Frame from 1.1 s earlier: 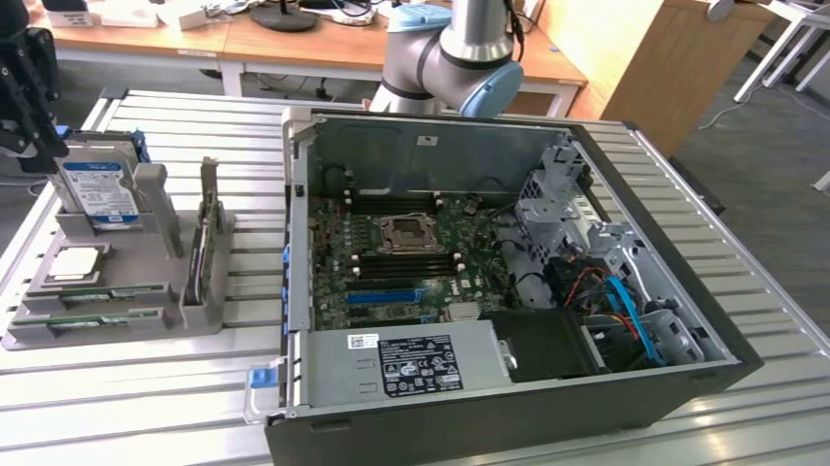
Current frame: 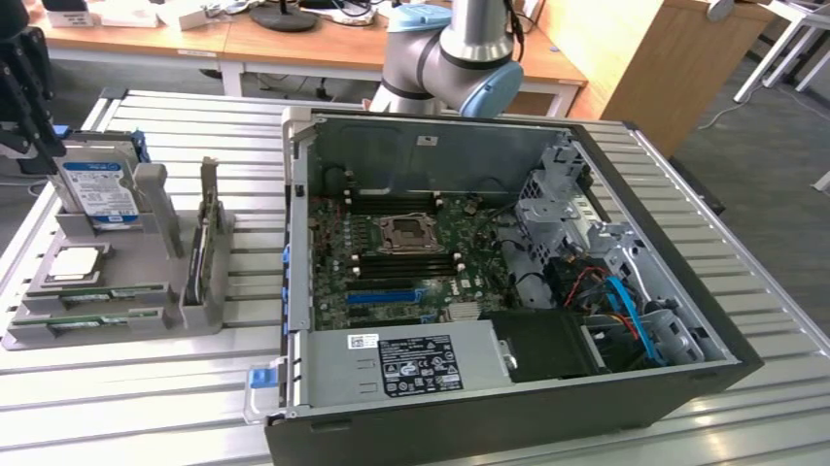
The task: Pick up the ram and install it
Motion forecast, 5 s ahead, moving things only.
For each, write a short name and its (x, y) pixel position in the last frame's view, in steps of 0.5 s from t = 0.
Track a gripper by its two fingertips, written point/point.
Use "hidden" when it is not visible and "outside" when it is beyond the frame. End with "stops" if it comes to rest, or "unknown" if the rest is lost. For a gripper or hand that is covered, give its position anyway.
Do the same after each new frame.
black two-finger robot gripper: (38, 173)/(51, 155) (35, 174)/(48, 156) (33, 175)/(46, 157) (31, 176)/(43, 158) (28, 177)/(41, 159) (27, 177)/(40, 159) (25, 178)/(38, 160) (23, 181)/(36, 163) (23, 183)/(36, 165) (24, 186)/(37, 168) (27, 192)/(39, 174)

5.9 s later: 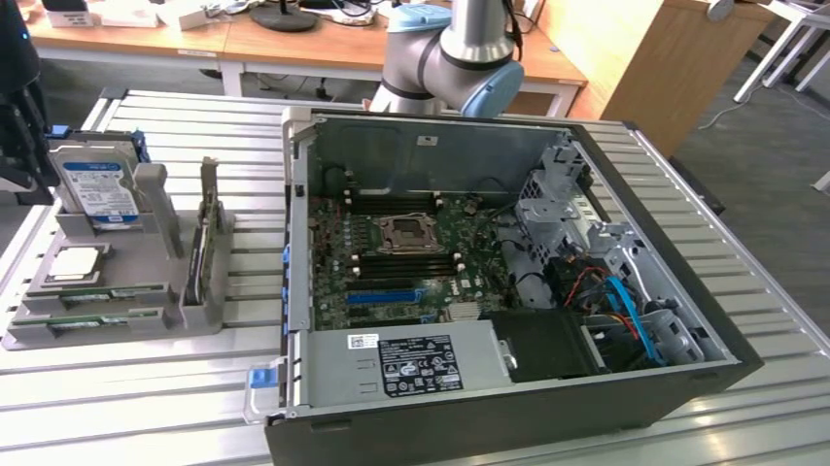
black two-finger robot gripper: (35, 203)/(45, 185) (38, 208)/(47, 190) (40, 212)/(49, 194) (41, 216)/(51, 198) (43, 217)/(52, 199) (43, 217)/(52, 199) (42, 221)/(51, 202) (43, 223)/(52, 204) (47, 225)/(56, 206) stops

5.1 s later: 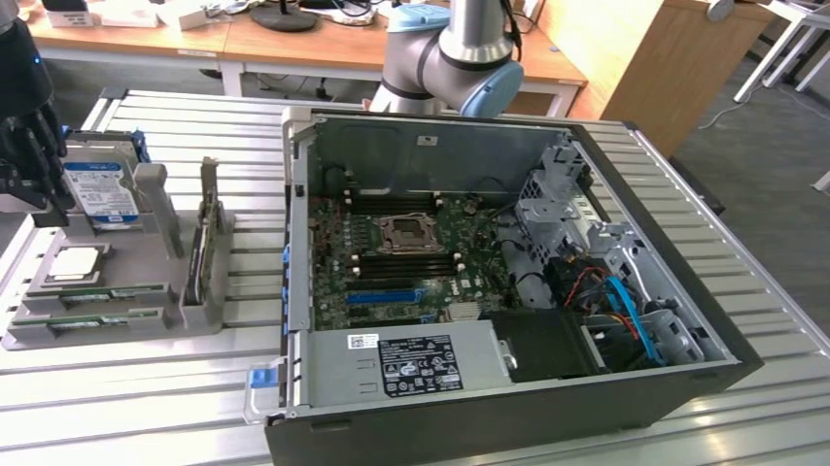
black two-finger robot gripper: (51, 227)/(60, 207) (51, 227)/(60, 207) (51, 227)/(60, 207) (53, 230)/(62, 210) (55, 233)/(65, 214) (58, 237)/(67, 218) (60, 240)/(69, 222) (63, 244)/(72, 225) (65, 247)/(75, 228) stops

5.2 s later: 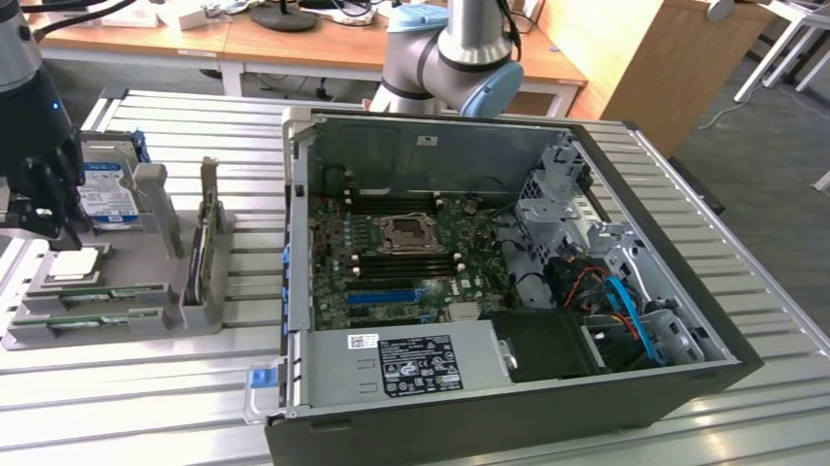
black two-finger robot gripper: (66, 250)/(77, 230) (65, 252)/(75, 233) (64, 254)/(74, 235) (63, 256)/(73, 237) (62, 256)/(73, 238) (63, 258)/(73, 239) (64, 260)/(75, 241) (66, 263)/(76, 244) stops

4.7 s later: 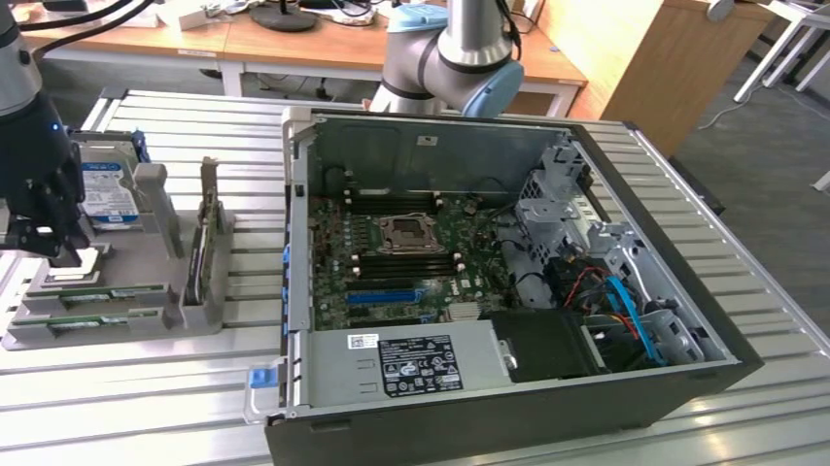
black two-finger robot gripper: (65, 267)/(75, 247) (64, 270)/(75, 250) (64, 272)/(74, 253) (66, 274)/(75, 255) (68, 279)/(77, 260) (72, 284)/(80, 265) (74, 289)/(82, 270) (75, 292)/(83, 272) (74, 293)/(82, 274) stops

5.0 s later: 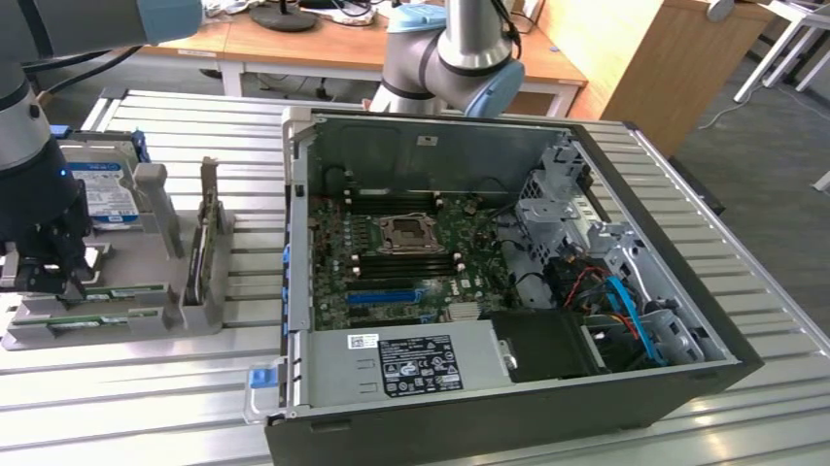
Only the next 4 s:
black two-finger robot gripper: (71, 299)/(79, 280) (73, 301)/(81, 282) (75, 304)/(83, 285) (77, 308)/(85, 289) (79, 311)/(87, 291) (80, 313)/(88, 294) stops

